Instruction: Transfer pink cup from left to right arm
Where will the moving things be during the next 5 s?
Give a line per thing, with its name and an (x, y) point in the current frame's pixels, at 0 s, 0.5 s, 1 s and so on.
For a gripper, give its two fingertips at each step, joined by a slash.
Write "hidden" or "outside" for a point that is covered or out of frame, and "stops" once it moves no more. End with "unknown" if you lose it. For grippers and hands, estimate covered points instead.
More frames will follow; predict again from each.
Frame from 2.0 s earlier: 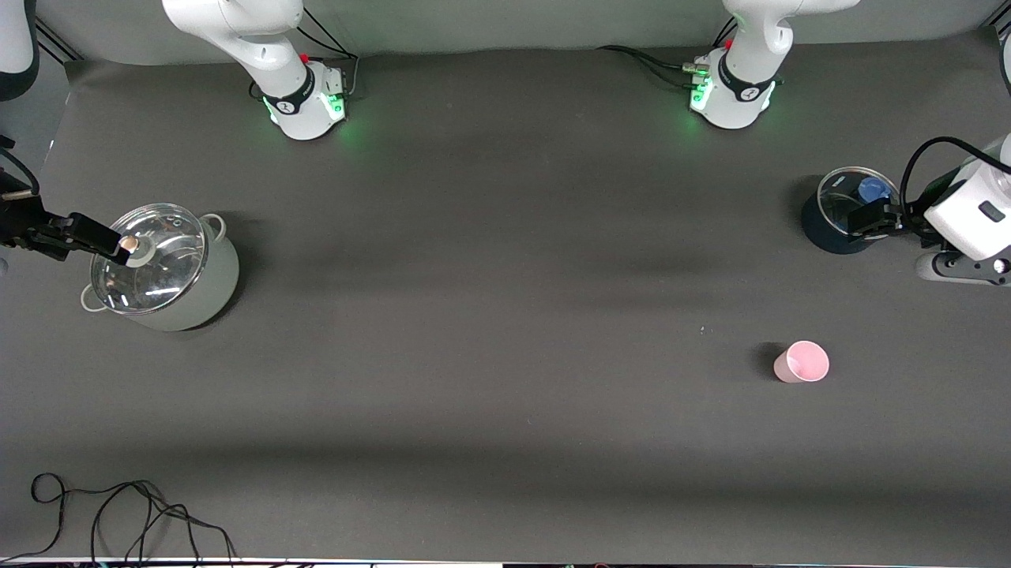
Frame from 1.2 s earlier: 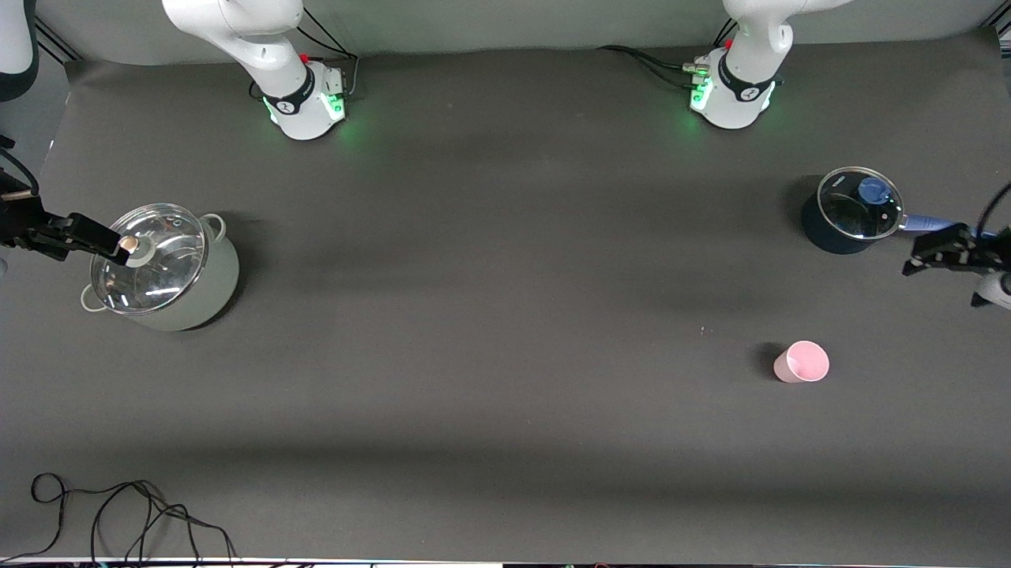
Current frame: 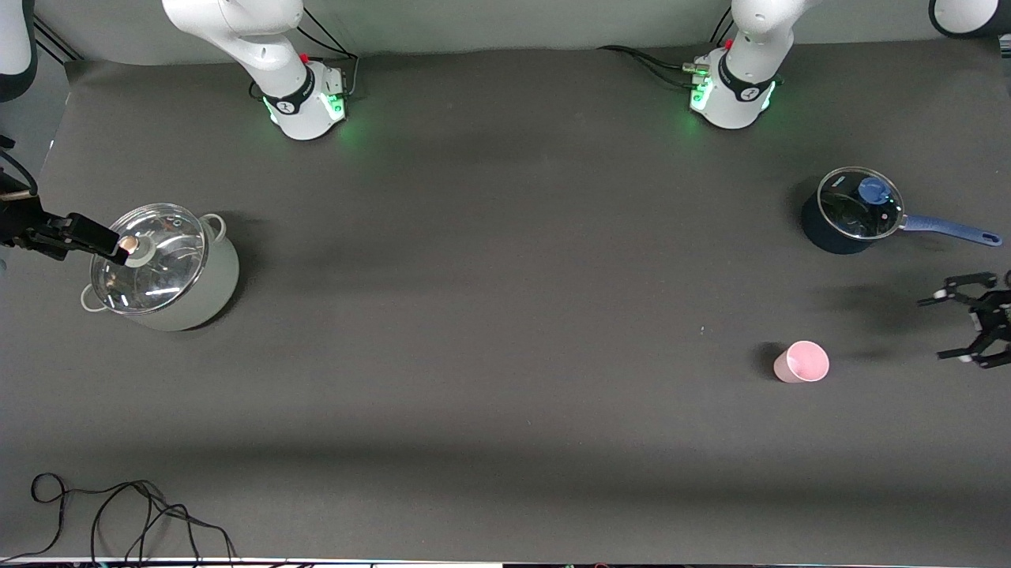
pink cup: (801, 363) (801, 363) (801, 363) (801, 363) (800, 364) (798, 365) (789, 381) (719, 388) (612, 315) (536, 258) (499, 214)
robot's left gripper: (920, 306)/(939, 355) (853, 333)/(875, 377) (814, 339)/(837, 379) (790, 347)/(812, 386) (780, 352)/(799, 386) (779, 358)/(795, 385) (768, 373)/(783, 402) (692, 373)/(709, 406) (589, 304)/(609, 337) (506, 243)/(527, 276) (483, 207)/(505, 239)
robot's right gripper: (68, 255)/(123, 259) (68, 255)/(122, 259) (67, 255)/(122, 259) (66, 255)/(121, 259) (60, 255)/(114, 259) (60, 255)/(114, 259) (60, 255)/(115, 259) (61, 255)/(116, 258) (62, 255)/(117, 258) (72, 246)/(121, 249) (91, 220)/(127, 239)

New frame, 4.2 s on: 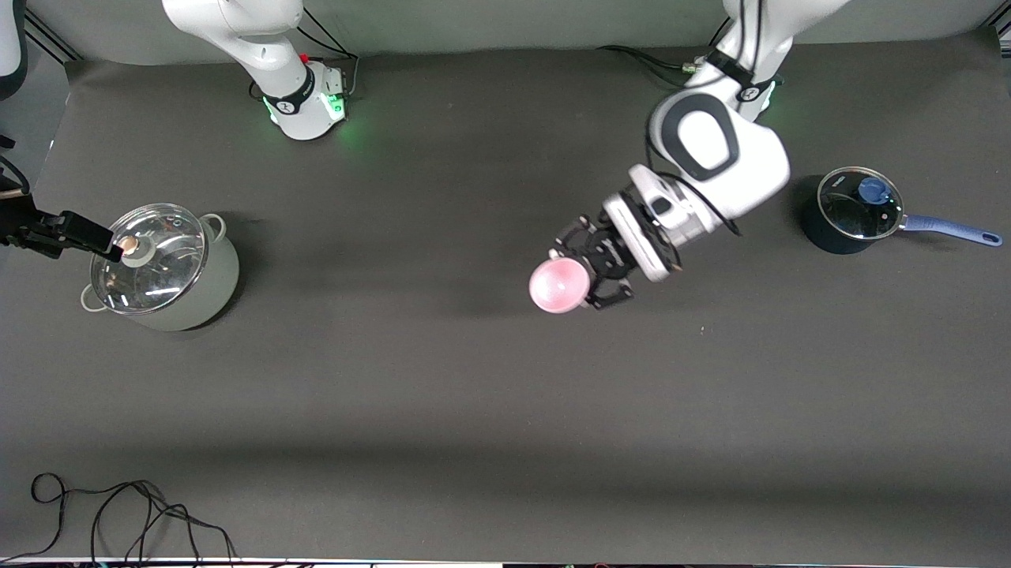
pink cup: (559, 286) (513, 232) (495, 207) (495, 205) (496, 205) (497, 206) (498, 207) (496, 206) (464, 207) (388, 223) (312, 238)
robot's left gripper: (539, 273)/(559, 306) (490, 221)/(511, 255) (478, 201)/(502, 234) (480, 203)/(504, 235) (480, 204)/(505, 236) (481, 205)/(506, 237) (482, 205)/(506, 238) (480, 203)/(505, 235) (478, 201)/(502, 233) (485, 198)/(522, 244) (511, 233)/(550, 276)
robot's right gripper: (64, 253)/(118, 256) (69, 235)/(112, 242) (167, 197)/(199, 226) (309, 151)/(338, 190) (394, 141)/(424, 182) (433, 148)/(467, 188) (448, 160)/(483, 199) (467, 173)/(483, 191) (475, 184)/(478, 187) (450, 201)/(452, 203) (332, 223)/(334, 224)

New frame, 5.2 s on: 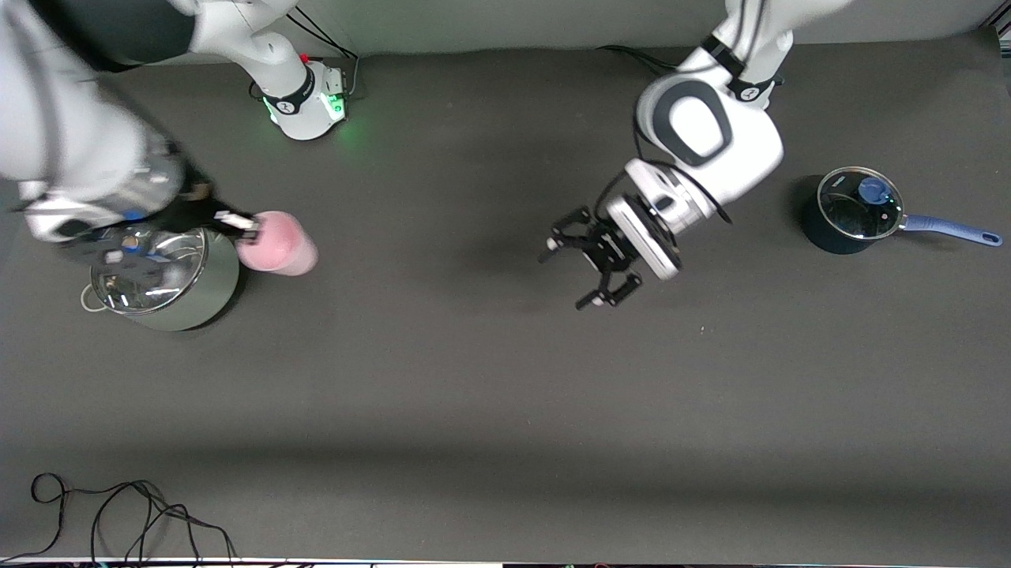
pink cup: (276, 245) (220, 270) (205, 292) (244, 311) (253, 311) (263, 311) (275, 314) (284, 316) stops
robot's left gripper: (539, 263)/(574, 306) (587, 268)/(609, 315) (692, 230)/(702, 272) (779, 219)/(810, 254) (836, 228)/(887, 248) (865, 229)/(927, 240) (859, 232)/(925, 239) (869, 236)/(933, 240) (844, 238)/(909, 244) stops
robot's right gripper: (252, 235)/(255, 236) (147, 256)/(150, 256) (185, 291)/(187, 292) (224, 306)/(226, 307) (236, 307)/(238, 307) (248, 308)/(250, 308) (267, 312)/(268, 312) (264, 313)/(269, 313) (253, 314)/(279, 317) (237, 318)/(276, 319) (178, 284)/(227, 286)

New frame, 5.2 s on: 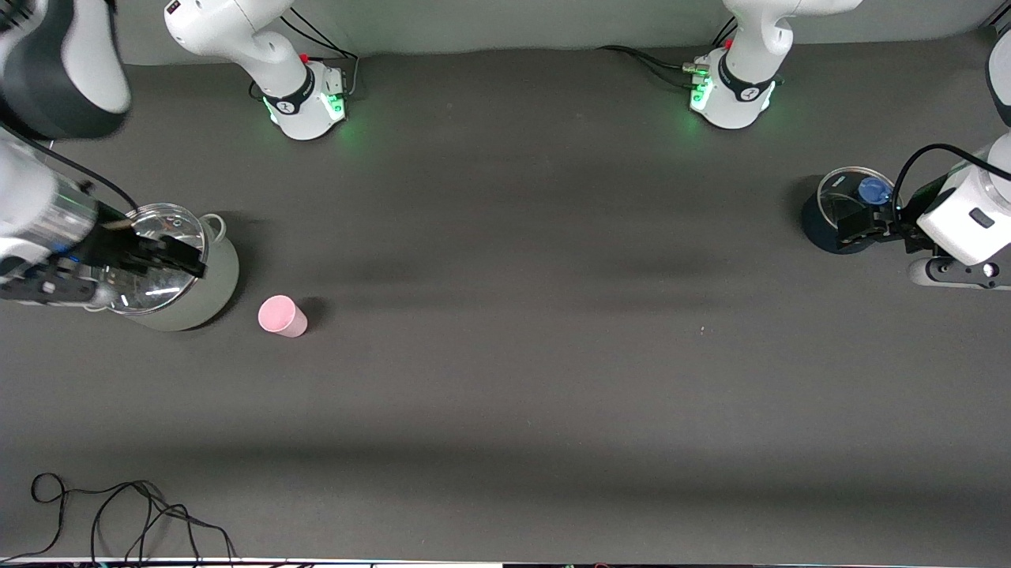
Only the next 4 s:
robot's right gripper: (146, 270)/(199, 271) (63, 243)/(122, 250) (80, 249)/(139, 255) (77, 248)/(136, 254) (72, 247)/(128, 252) (80, 234)/(135, 238) (81, 234)/(137, 236) (64, 248)/(121, 252) (68, 261)/(125, 265)

